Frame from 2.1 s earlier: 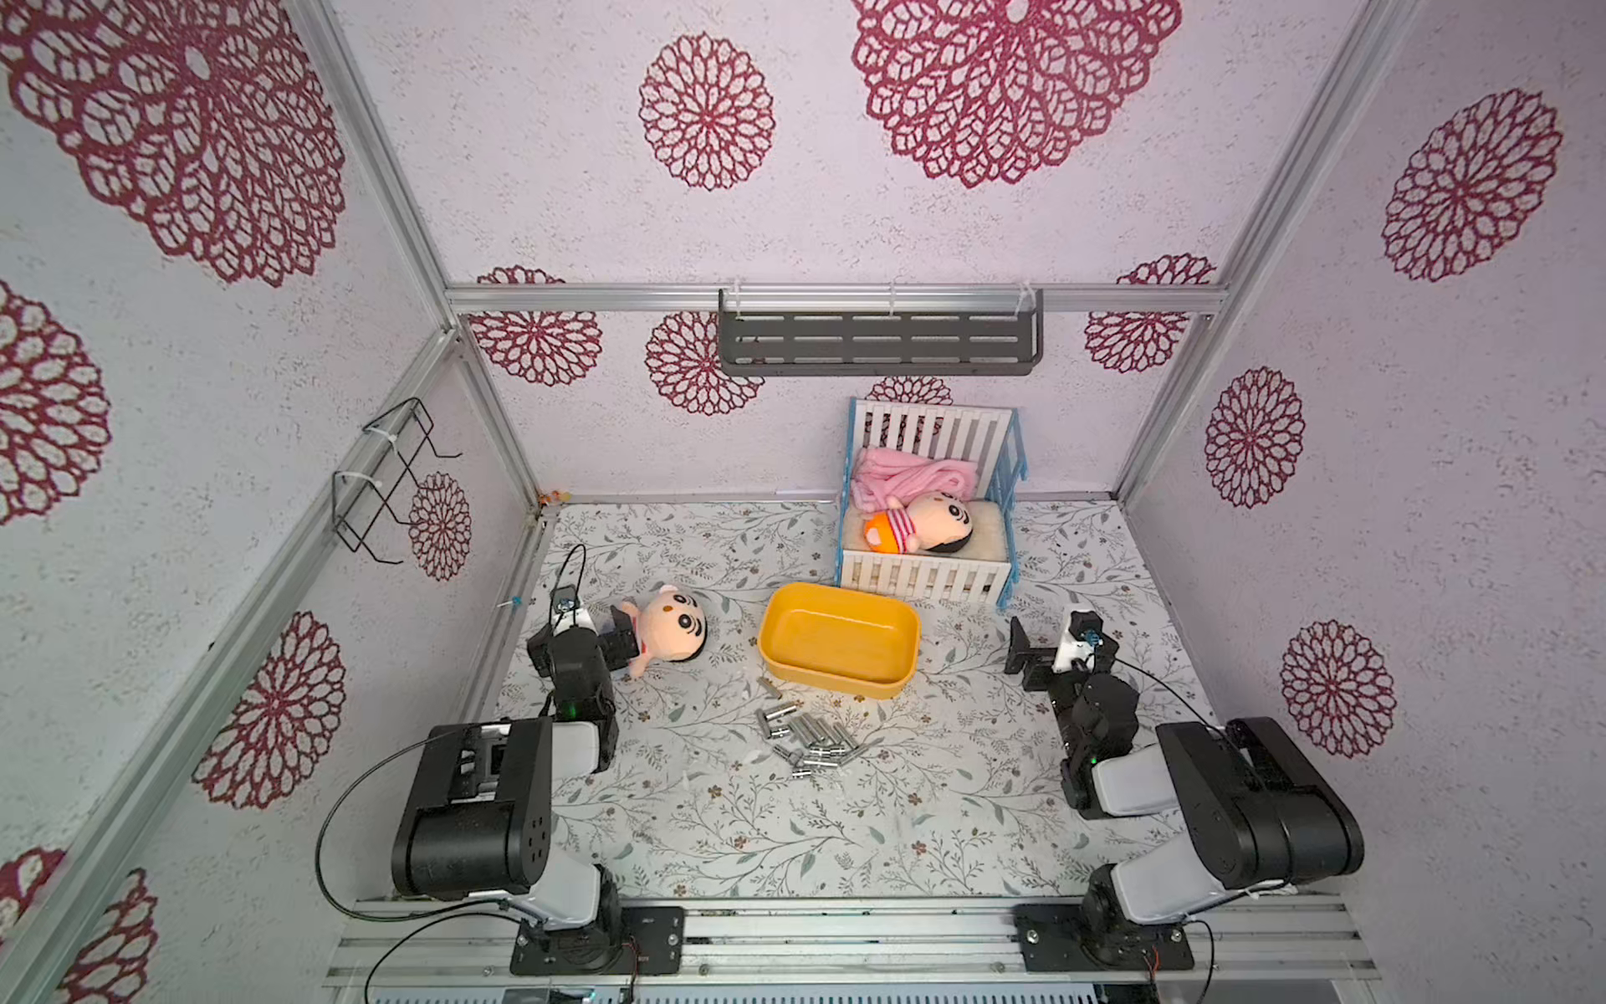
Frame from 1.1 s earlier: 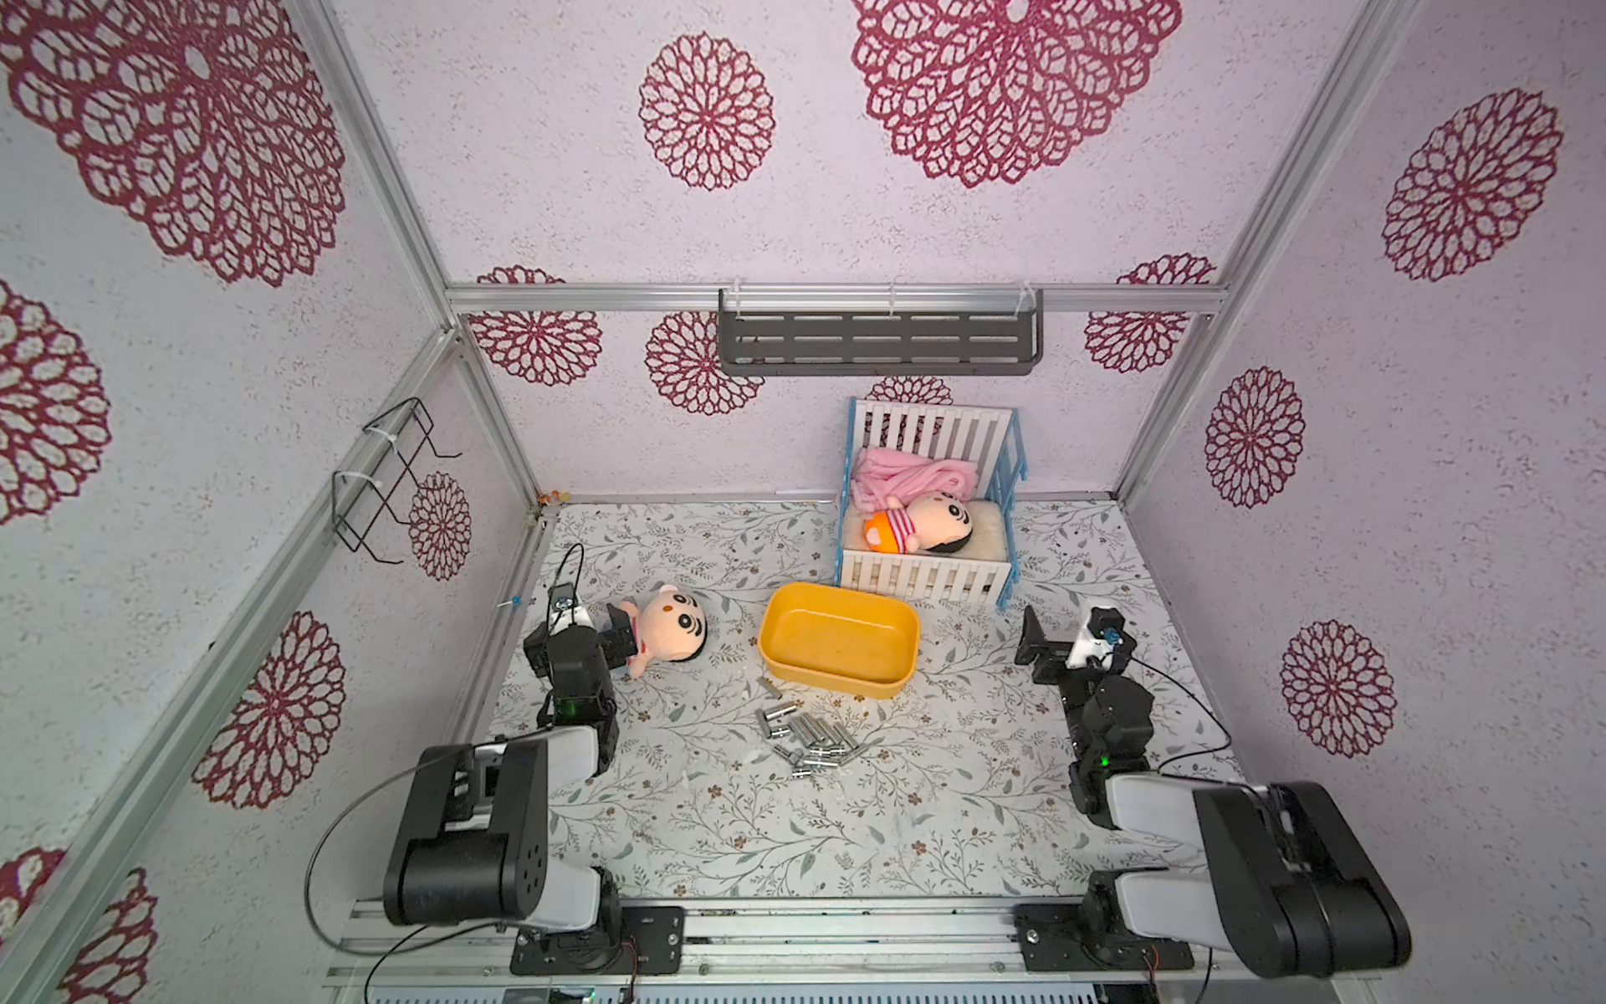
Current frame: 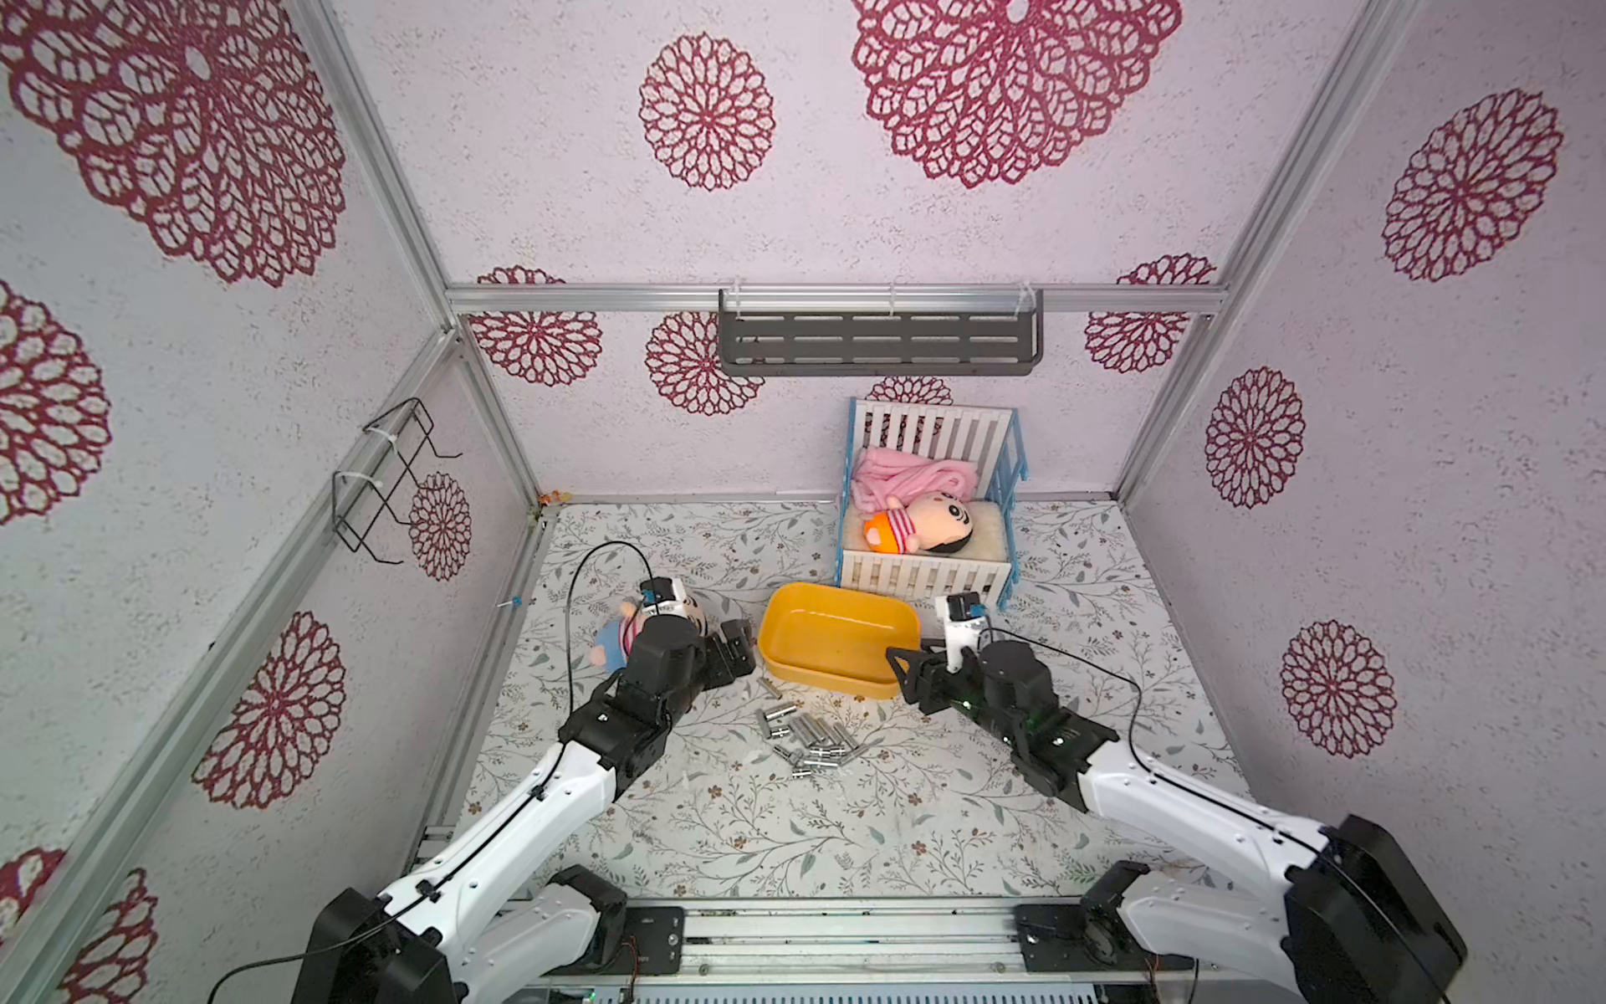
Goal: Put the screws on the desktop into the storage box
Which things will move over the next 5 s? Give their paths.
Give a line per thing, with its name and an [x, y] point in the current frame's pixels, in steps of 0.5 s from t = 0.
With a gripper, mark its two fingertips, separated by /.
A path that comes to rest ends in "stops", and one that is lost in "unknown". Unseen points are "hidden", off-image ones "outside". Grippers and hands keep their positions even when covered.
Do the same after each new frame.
silver metal screw: [841, 738] [841, 738] hidden hidden hidden hidden hidden hidden hidden hidden [876, 653]
robot's left gripper: [690, 644]/[748, 627] [690, 697]/[747, 684] [701, 711]/[758, 702] [701, 708]/[759, 699] [701, 710]/[760, 701] [695, 707]/[756, 699] [687, 705]/[749, 696] [686, 703]/[750, 696] [687, 702]/[751, 696] [667, 691]/[732, 684] [747, 703]/[799, 719]
robot's right gripper: [885, 653]/[917, 644] [852, 708]/[867, 699] [832, 726]/[846, 717] [837, 736]/[848, 728] [841, 737]/[850, 731] [843, 732]/[849, 727] [836, 713]/[843, 708] [877, 605]/[884, 603] [877, 624]/[892, 621] [879, 628]/[903, 623] [942, 668]/[973, 664]

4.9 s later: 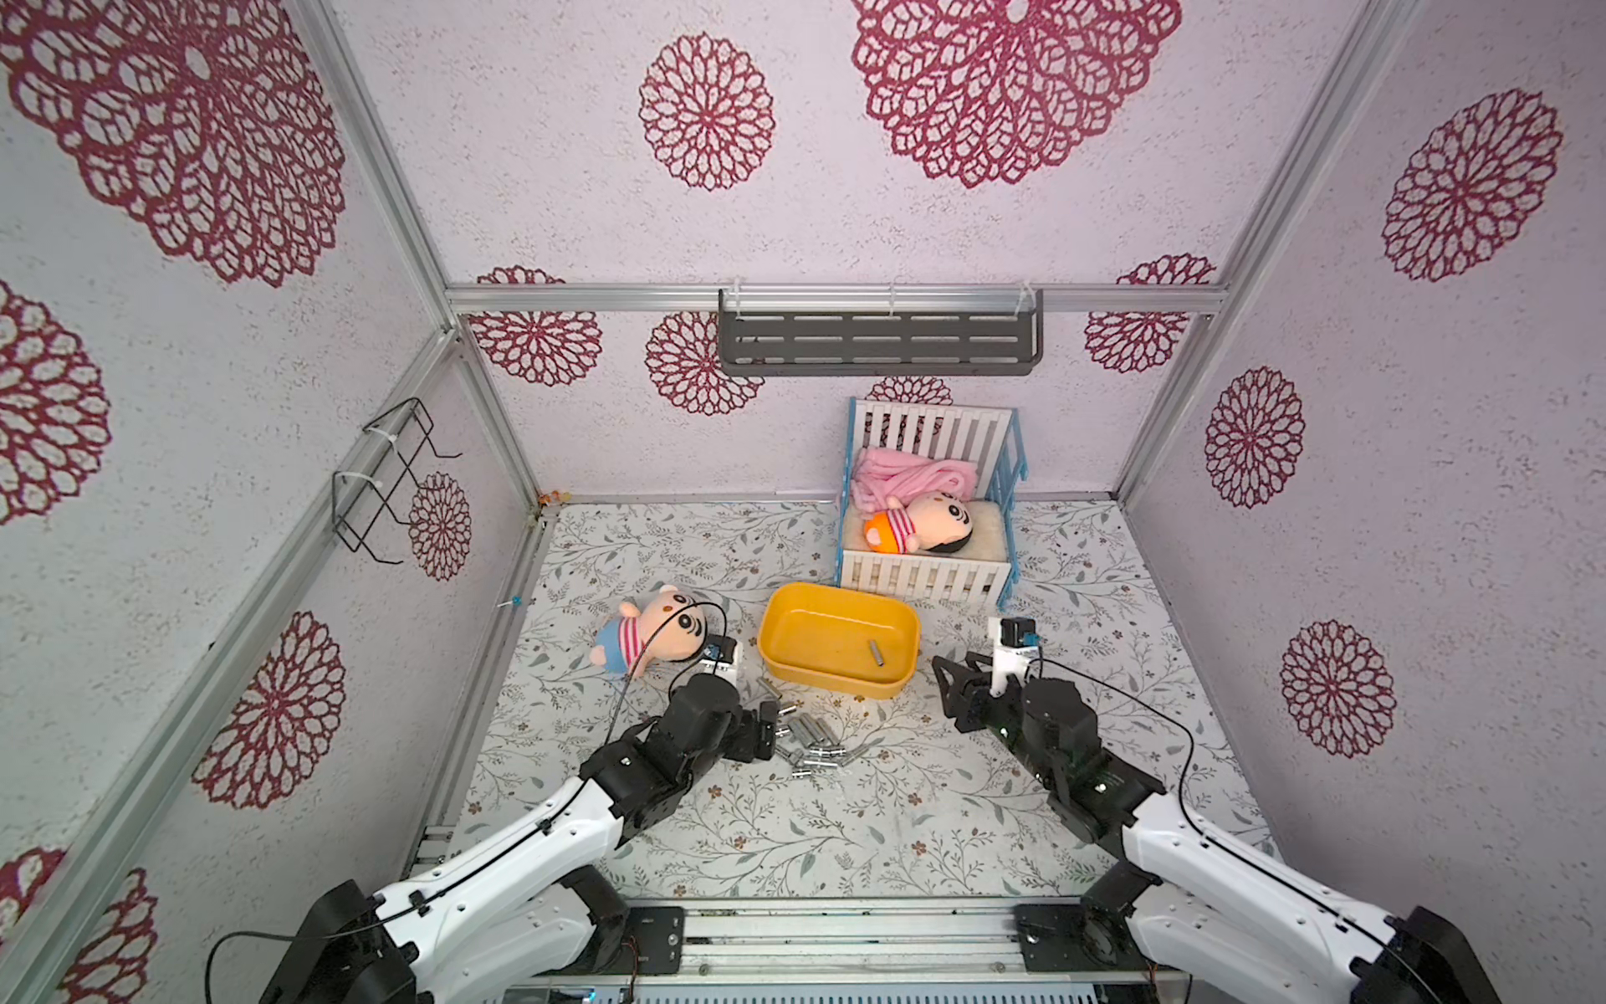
robot's left gripper: [720, 697]/[780, 708] [841, 743]/[876, 776] [844, 752]/[868, 778] [853, 748]/[868, 764] [850, 751]/[864, 766] [853, 754]/[865, 767] [854, 756]/[865, 768] [856, 757]/[865, 767] [854, 760]/[860, 766] [874, 673]/[882, 678] [858, 637]/[866, 639]
robot's right gripper: [934, 661]/[965, 656] [949, 658]/[978, 657] [970, 650]/[998, 651] [970, 651]/[997, 652] [969, 651]/[997, 652] [969, 650]/[997, 651] [971, 649]/[998, 649] [977, 648]/[1005, 649] [990, 650]/[1018, 653] [983, 653]/[1012, 656] [971, 661]/[1001, 664]

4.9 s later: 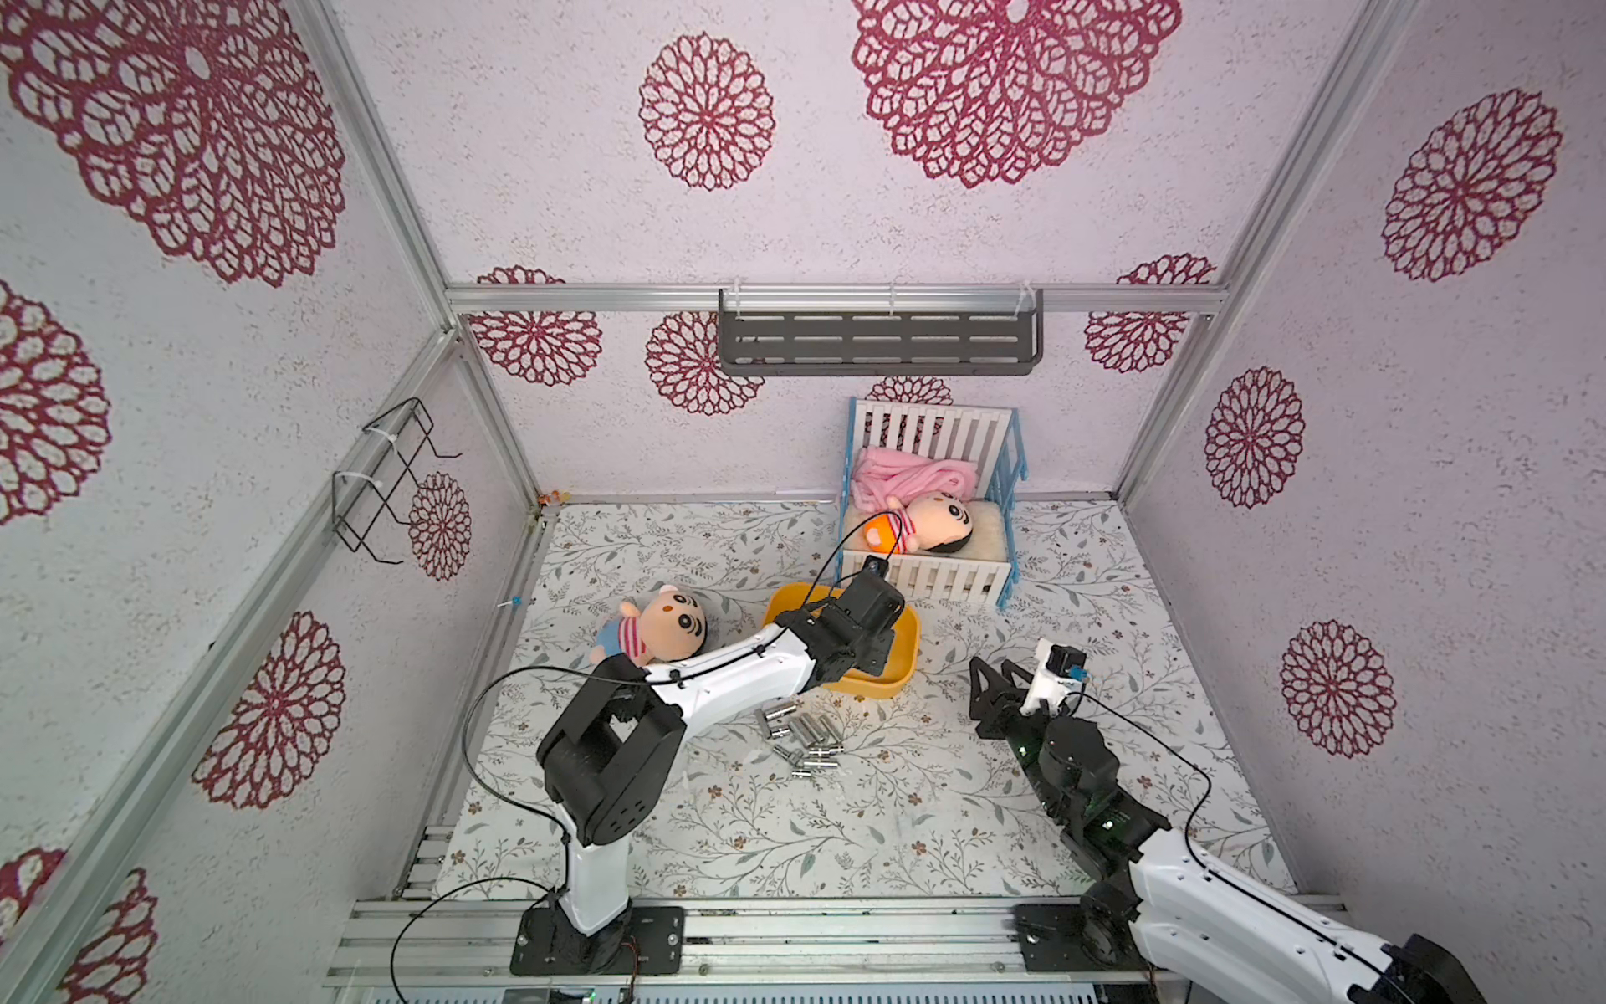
robot's left gripper: [862, 632]/[869, 635] [836, 620]/[863, 627] [774, 668]/[803, 673] [746, 733]/[774, 737] [747, 732]/[771, 734] [751, 722]/[769, 724] [752, 727]/[770, 728] [752, 727]/[769, 729] [752, 723]/[765, 724] [740, 720]/[749, 721] [749, 672]/[758, 672]

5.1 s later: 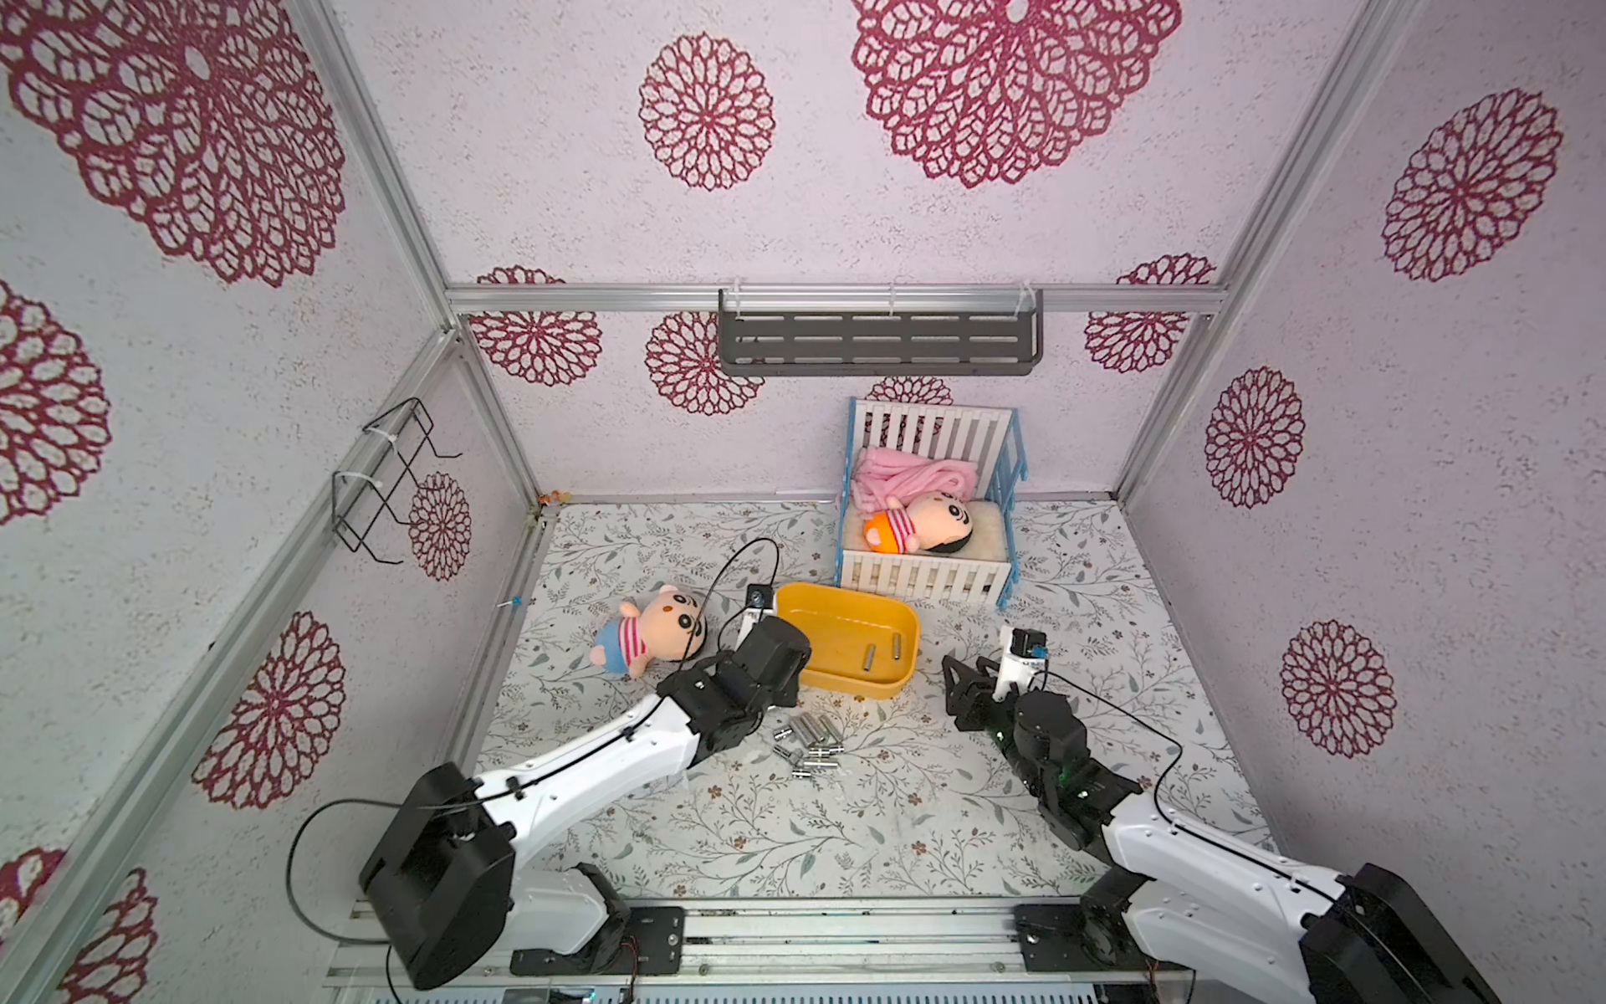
robot's left gripper: [767, 656]/[776, 656] [816, 630]/[833, 632] [784, 620]/[834, 626] [719, 680]/[784, 690] [702, 704]/[766, 711] [707, 705]/[770, 712] [716, 711]/[778, 719] stops
robot's right gripper: [945, 659]/[977, 660] [939, 652]/[973, 652] [935, 654]/[969, 653] [920, 660]/[950, 656] [850, 694]/[876, 677] [841, 739]/[864, 721] [827, 743]/[850, 725] [812, 751]/[835, 731] [822, 743]/[835, 733] stops

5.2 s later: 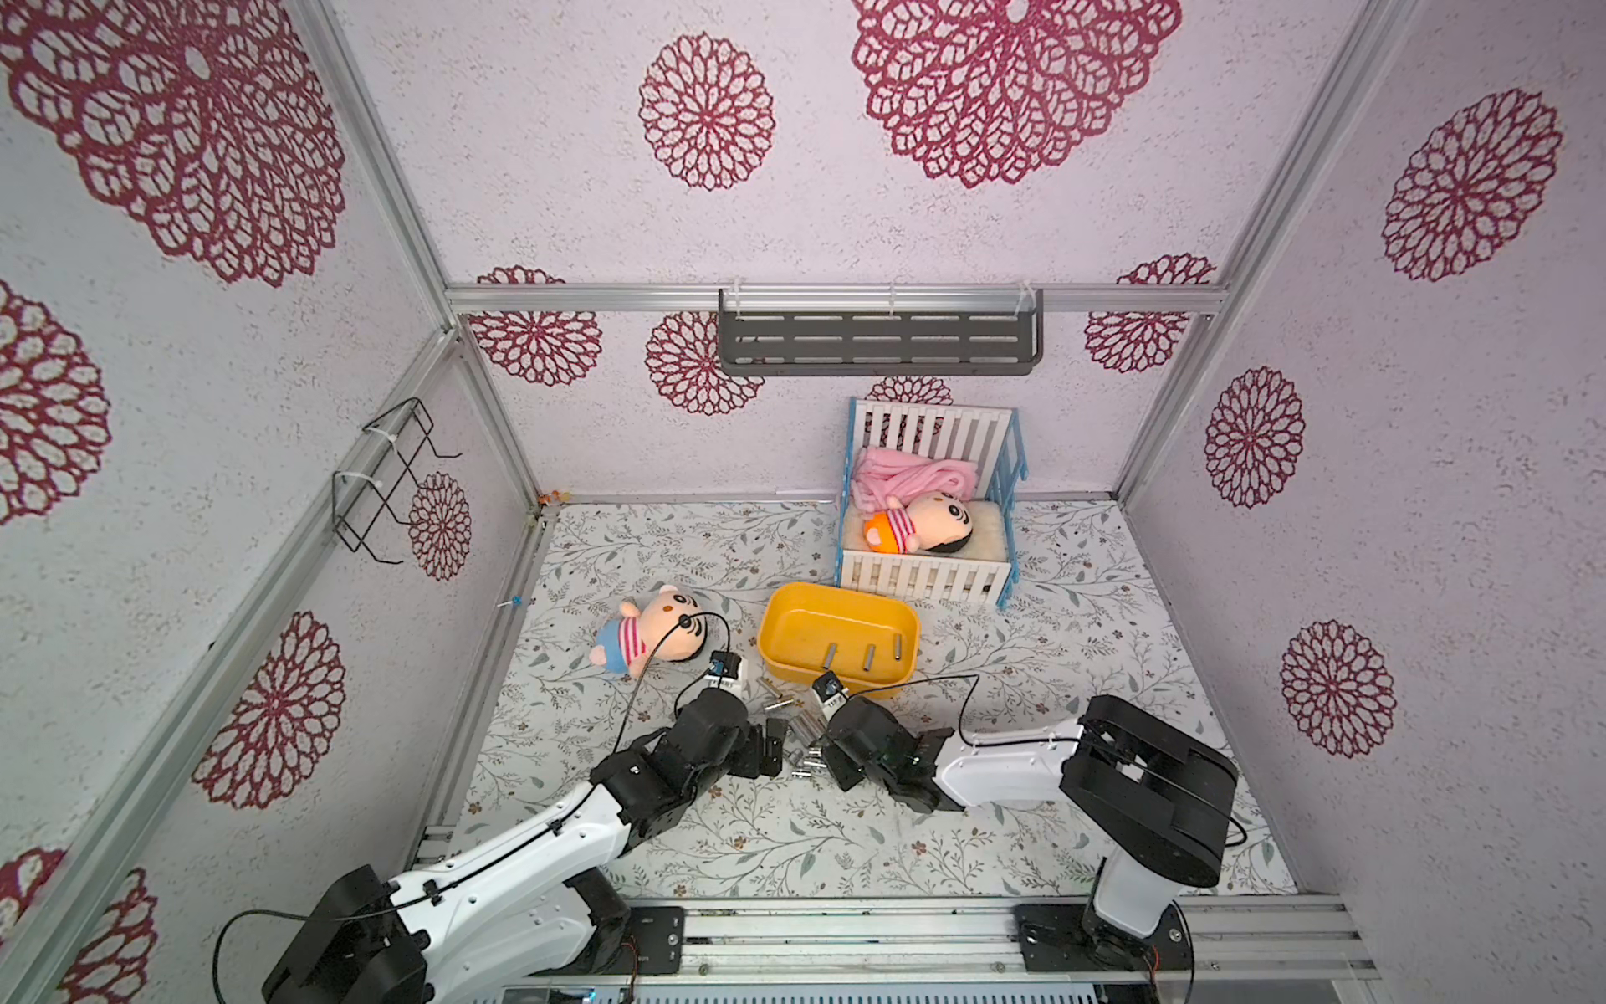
robot's left gripper: [724, 717]/[785, 725] [723, 715]/[784, 724] [723, 712]/[785, 720] [728, 714]/[789, 723] [786, 726]/[838, 751] [831, 744]/[857, 760] [843, 758]/[865, 773] [847, 766]/[866, 779] stops
robot's right gripper: [831, 737]/[838, 733] [839, 728]/[846, 723] [857, 637]/[864, 635] [859, 643]/[883, 637] [878, 644]/[901, 638] [917, 632]/[939, 630] stops

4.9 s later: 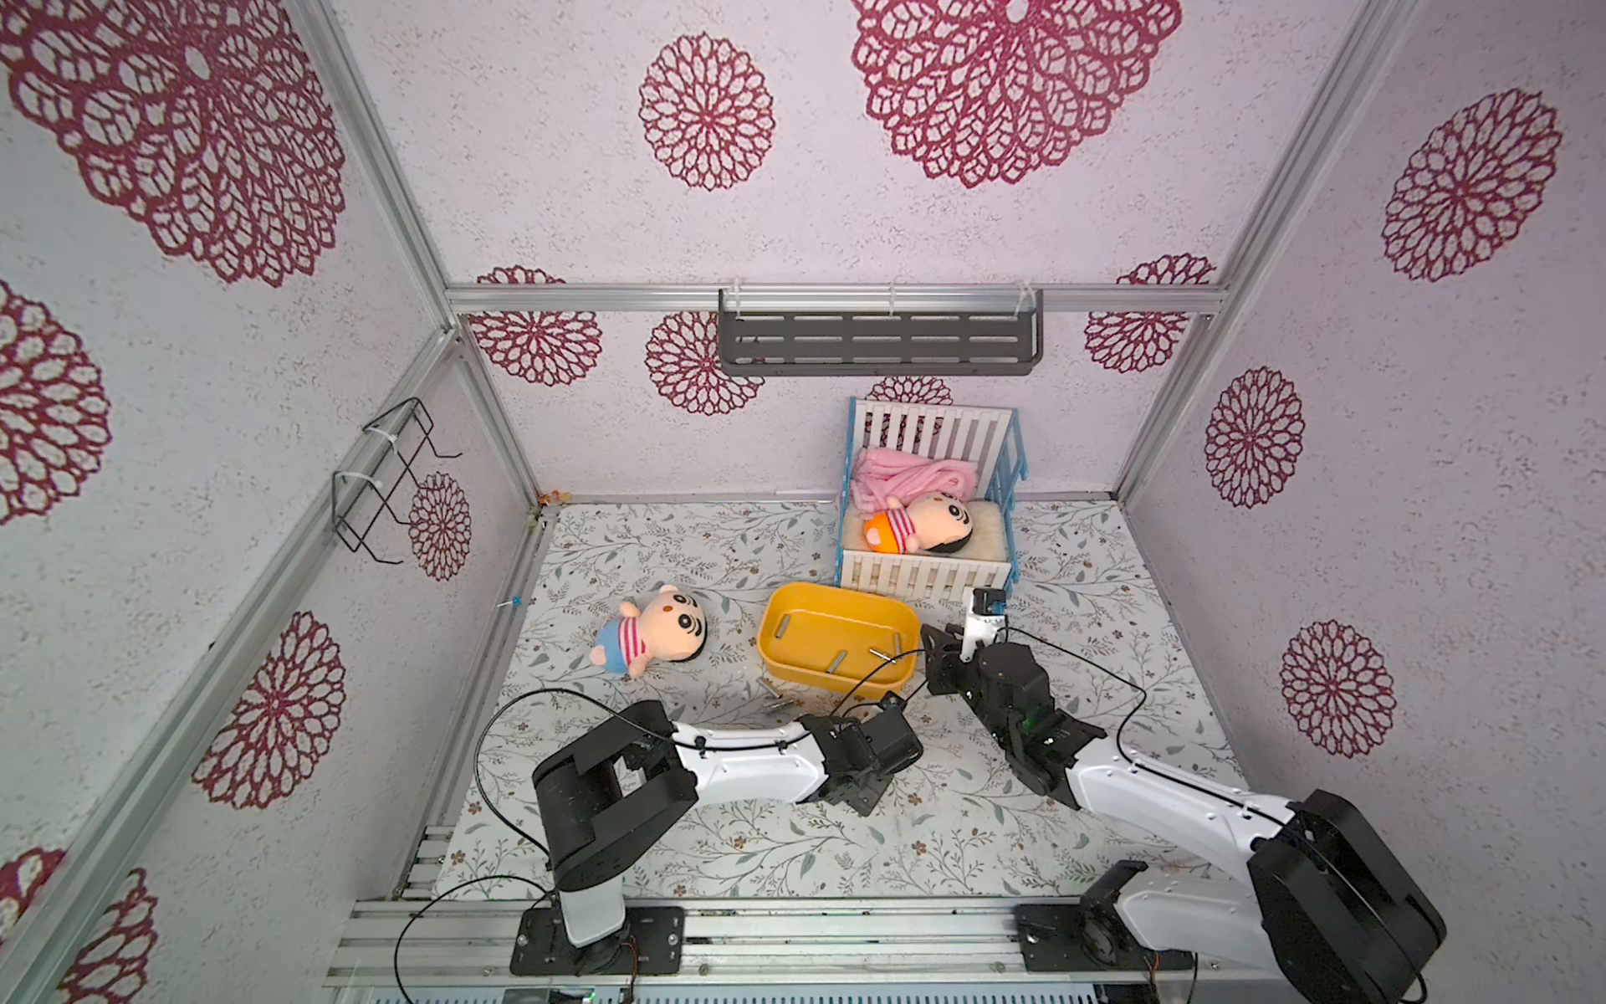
robot's left gripper: [853, 769]/[862, 776] [862, 732]/[872, 739] [851, 630]/[862, 632] [839, 622]/[850, 623] [824, 621]/[857, 624] [751, 670]/[794, 672] [714, 738]/[765, 741] [721, 746]/[772, 749] stops
robot's right gripper: [924, 628]/[946, 627] [927, 627]/[949, 627] [929, 627]/[952, 626] [931, 626]/[953, 626] [925, 630]/[948, 630] [841, 675]/[866, 662] [829, 764]/[853, 743] [823, 768]/[846, 746] [815, 776]/[836, 754] stops

